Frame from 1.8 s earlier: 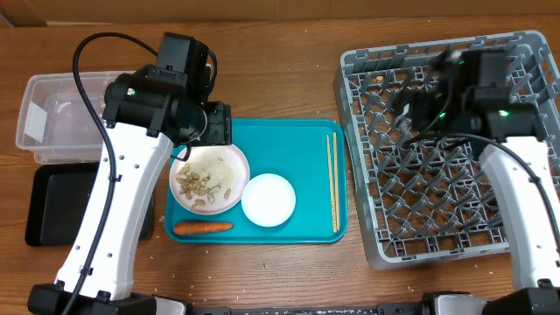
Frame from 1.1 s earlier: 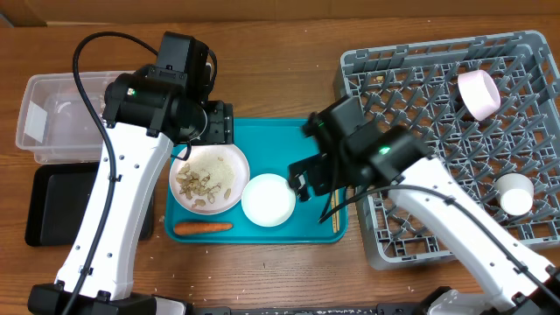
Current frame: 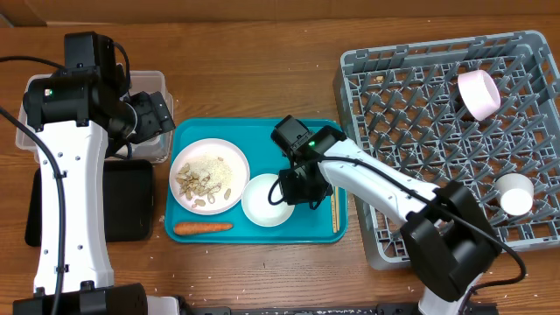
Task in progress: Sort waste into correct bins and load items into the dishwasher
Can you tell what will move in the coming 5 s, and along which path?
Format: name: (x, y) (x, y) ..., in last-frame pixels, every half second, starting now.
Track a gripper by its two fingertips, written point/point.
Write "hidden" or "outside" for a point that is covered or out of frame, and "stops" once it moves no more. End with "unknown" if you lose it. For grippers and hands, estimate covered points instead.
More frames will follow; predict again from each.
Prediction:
white bowl: (269, 199) (277, 207) hidden hidden (516, 123) hidden hidden hidden hidden (445, 135) (445, 135)
robot's right gripper: (291, 200)/(303, 198) (304, 204)/(304, 204) (388, 105)/(388, 105) (549, 103)/(549, 103) (542, 150)/(542, 151) (483, 148)/(490, 151) (443, 152)/(467, 157) (412, 133)/(449, 142) (335, 141)/(370, 142) (307, 171)/(338, 167) (301, 180)/(331, 175)

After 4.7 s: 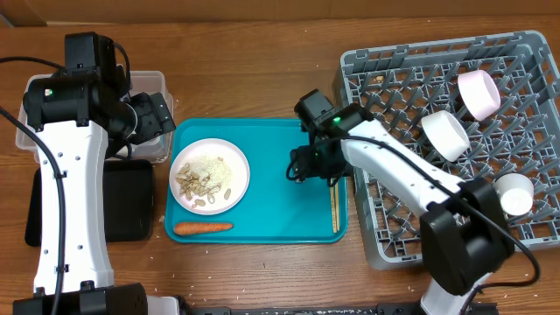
wooden chopstick: (331, 184) (331, 184) (325, 183) (320, 183) (324, 186) (360, 152) (385, 172) (382, 178) stops
robot's right gripper: (300, 177)/(330, 172) (303, 183)/(333, 177) (307, 187)/(334, 182) (320, 189)/(324, 188) (325, 189)/(326, 189) (369, 151)/(369, 151) (384, 175)/(384, 175) (372, 172)/(389, 170) (321, 137)/(344, 132) (319, 162)/(341, 159) (322, 175)/(343, 172)

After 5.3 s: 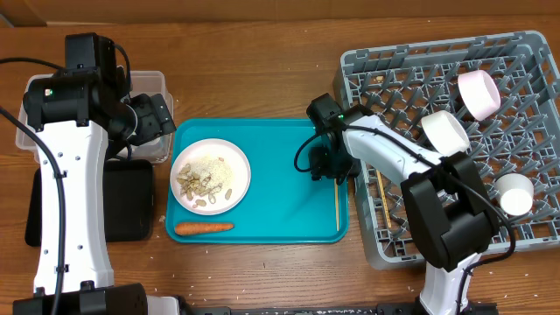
wooden chopstick: (336, 181) (342, 161) (348, 141) (362, 154) (382, 190) stops
robot's left gripper: (128, 144)/(170, 125) (128, 144)/(170, 125) (128, 145)/(170, 126) (128, 145)/(170, 126) (128, 146)/(170, 126) (134, 146)/(176, 127) (225, 167)/(265, 167) (240, 179)/(277, 180) (241, 190)/(269, 192) (249, 188)/(251, 188) (244, 192)/(244, 192)
robot's right gripper: (320, 178)/(342, 175) (333, 182)/(334, 182) (330, 157)/(331, 157) (381, 142)/(381, 142) (372, 162)/(385, 160) (352, 115)/(377, 112) (328, 160)/(351, 156) (329, 164)/(352, 160) (329, 164)/(352, 160) (329, 164)/(352, 160) (340, 165)/(363, 161)

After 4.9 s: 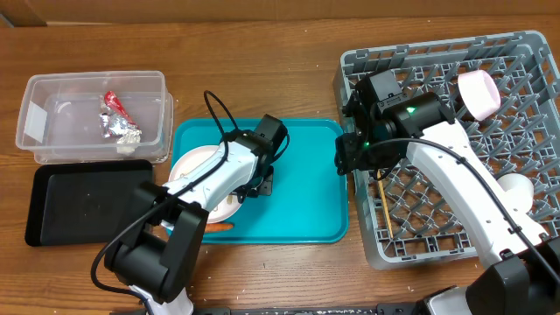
pale pink plate: (207, 184) (200, 183) (193, 182) (168, 180) (150, 180) (132, 179) (124, 176) (118, 171) (113, 167) (115, 164) (120, 161)
rice and peanut scraps: (202, 187) (195, 187) (189, 186) (164, 186) (144, 194) (126, 203) (119, 204) (118, 204) stops
robot's left gripper: (246, 189)/(246, 190) (241, 186)/(241, 186) (233, 187)/(233, 187) (210, 177)/(210, 177) (177, 172)/(177, 171) (151, 163)/(152, 163) (125, 152)/(125, 152) (109, 152)/(109, 152) (107, 146)/(107, 146) (107, 145)/(108, 145) (109, 141)/(109, 141)

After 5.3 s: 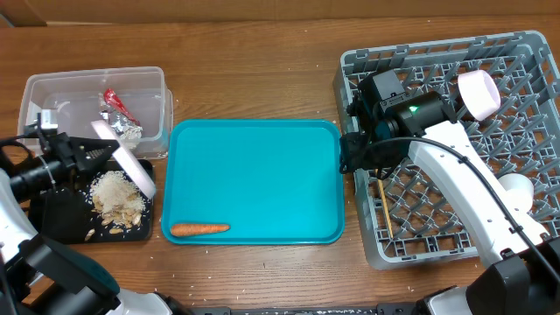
pale pink plate: (123, 158) (168, 160) (213, 162) (258, 164) (257, 166) (257, 167) (257, 167) (271, 148) (285, 130) (341, 71) (404, 68)
robot's left gripper: (121, 143)/(121, 143) (203, 138)/(203, 138) (283, 149)/(283, 149) (296, 172)/(296, 172) (264, 156)/(286, 160) (174, 137)/(213, 127) (157, 144)/(196, 131) (158, 149)/(197, 135) stops
robot's right gripper: (342, 165)/(365, 161) (340, 161)/(364, 157) (340, 161)/(364, 158) (340, 161)/(364, 158) (332, 162)/(370, 156) (290, 151)/(320, 143) (282, 172)/(308, 165) (291, 178)/(300, 176) (306, 164)/(306, 164) (399, 74)/(399, 74) (476, 69)/(476, 69)

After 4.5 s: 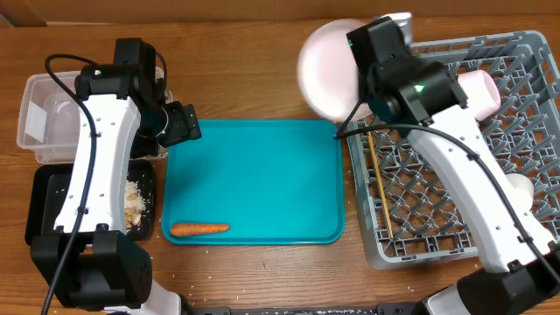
pale pink plate: (341, 71) (404, 68) (426, 74) (394, 98) stops
orange carrot: (200, 229) (200, 229) (200, 229) (200, 229) (200, 229) (200, 229) (200, 229) (200, 229) (201, 226) (199, 219) (193, 207)
robot's left gripper: (158, 150)/(197, 137) (158, 150)/(197, 137) (158, 150)/(197, 136) (158, 150)/(197, 136) (157, 151)/(198, 137) (183, 182)/(223, 160) (196, 238)/(230, 207) (203, 248)/(230, 213) (198, 239)/(220, 207) (202, 228)/(213, 212) (204, 225)/(210, 215)
robot's right gripper: (399, 74)/(399, 74) (476, 69)/(476, 69) (447, 101)/(447, 101) (365, 123)/(409, 120) (336, 123)/(383, 117) (324, 143)/(368, 136) (390, 128)/(437, 135) stops

